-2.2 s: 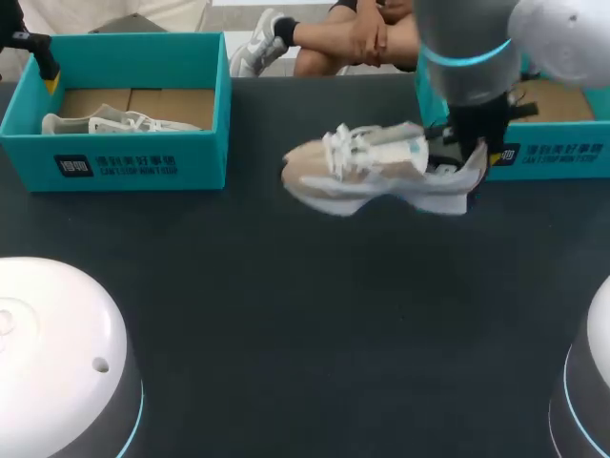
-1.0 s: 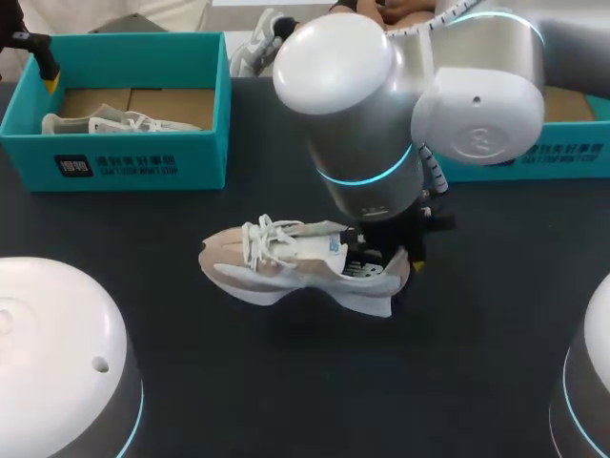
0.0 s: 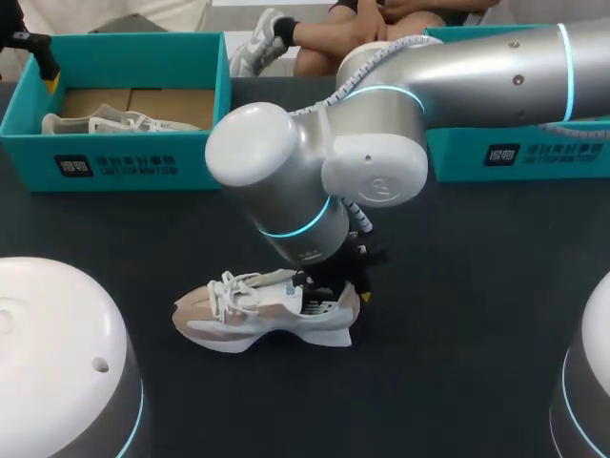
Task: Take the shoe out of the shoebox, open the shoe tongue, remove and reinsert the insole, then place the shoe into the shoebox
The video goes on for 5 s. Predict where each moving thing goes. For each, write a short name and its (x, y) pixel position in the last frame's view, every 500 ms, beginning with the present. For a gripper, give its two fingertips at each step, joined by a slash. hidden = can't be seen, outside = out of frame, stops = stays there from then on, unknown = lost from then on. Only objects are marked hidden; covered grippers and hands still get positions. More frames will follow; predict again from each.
robot's right gripper: (356, 304)/(363, 302) (345, 299)/(373, 292) (310, 294)/(360, 268) (315, 298)/(355, 261) (331, 302)/(354, 256) (354, 299)/(358, 254) (366, 294)/(369, 250) (396, 297)/(394, 252) (398, 296)/(396, 251) (401, 306)/(403, 259) (393, 328)/(398, 284)

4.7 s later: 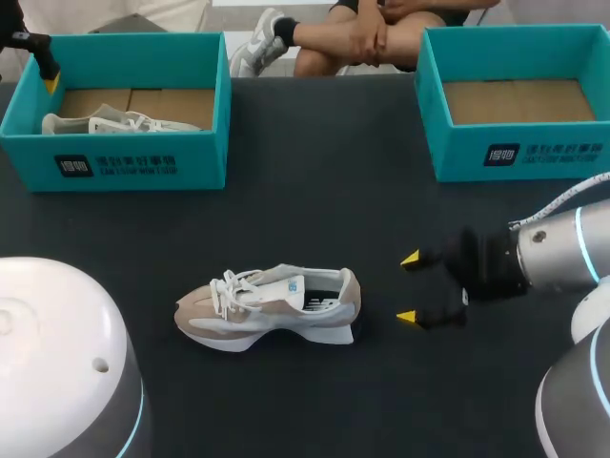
robot's left gripper: (50, 94)/(0, 87) (50, 94)/(0, 87) (50, 94)/(0, 87) (50, 94)/(0, 87) (50, 94)/(0, 87) (50, 94)/(0, 87) (50, 94)/(0, 87) (50, 94)/(0, 87) (58, 95)/(6, 92) (98, 111)/(41, 121) (119, 113)/(68, 133)
robot's right gripper: (400, 319)/(404, 273) (390, 329)/(395, 286) (383, 333)/(387, 289) (363, 331)/(368, 288) (343, 338)/(346, 295) (327, 338)/(330, 296) stops

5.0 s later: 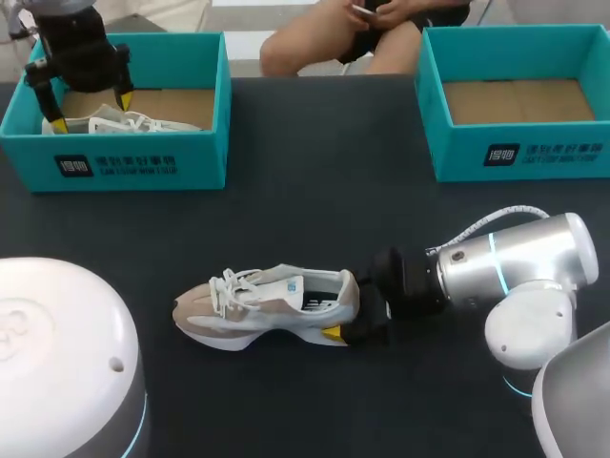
robot's left gripper: (119, 113)/(68, 133) (143, 103)/(107, 138) (182, 118)/(174, 162) (173, 116)/(193, 153) (205, 146)/(250, 170) (253, 210)/(309, 222) (270, 240)/(325, 250) (272, 246)/(327, 258) (261, 271)/(314, 282) (270, 286)/(322, 299) (262, 292)/(313, 304)

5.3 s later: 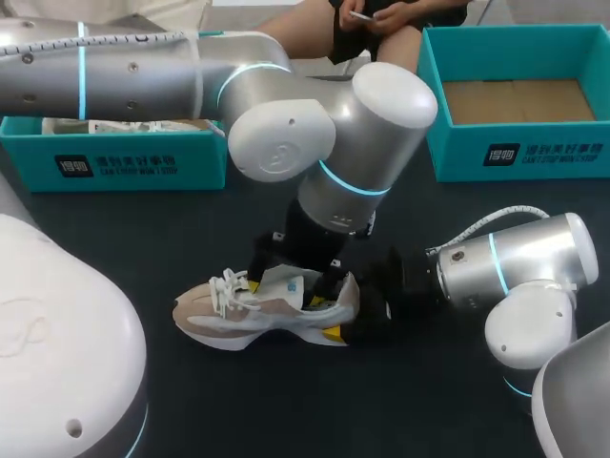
robot's left gripper: (255, 293)/(305, 304) (243, 291)/(283, 298) (246, 288)/(250, 289) (204, 284)/(207, 284) (184, 300)/(187, 300) (157, 303)/(188, 301) (153, 279)/(209, 280) (179, 238)/(230, 247) (225, 213)/(246, 229) (259, 218)/(259, 219) (276, 232)/(276, 233)

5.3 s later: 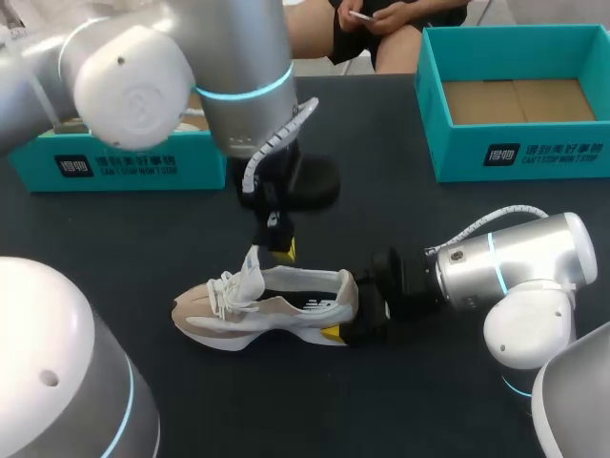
blue and black insole: (273, 309) (273, 309) (273, 309) (273, 309) (273, 309) (273, 309) (273, 309) (272, 309) (270, 307) (267, 301) (272, 295)
robot's left gripper: (286, 259)/(286, 260) (294, 278)/(294, 279) (302, 280)/(302, 281) (310, 300)/(310, 301) (304, 317)/(304, 318) (300, 319)/(298, 326) (301, 315)/(297, 331) (296, 313)/(292, 328) (286, 319)/(286, 321) (276, 305)/(276, 307) (270, 291)/(270, 292)

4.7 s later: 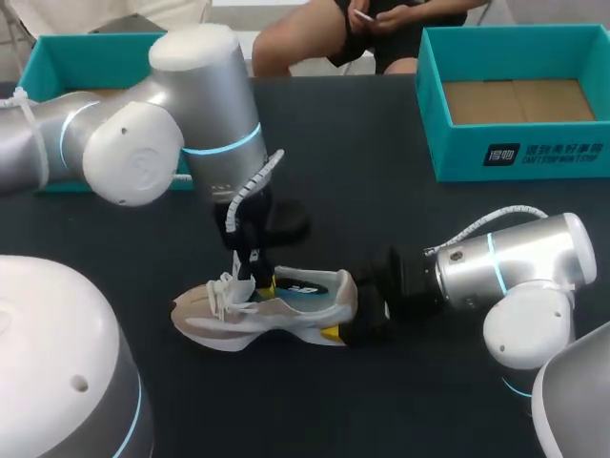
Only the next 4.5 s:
blue and black insole: (266, 299) (277, 293) (287, 288) (292, 289) (294, 288) (295, 288) (304, 275) (315, 234) (295, 192) (277, 175)
robot's left gripper: (269, 298)/(269, 299) (280, 286)/(279, 288) (300, 276)/(299, 278) (320, 274)/(313, 294) (317, 274)/(314, 296) (310, 285)/(310, 291) (321, 274)/(321, 276) (332, 224)/(331, 227) (316, 172)/(315, 175) (284, 170)/(283, 173)

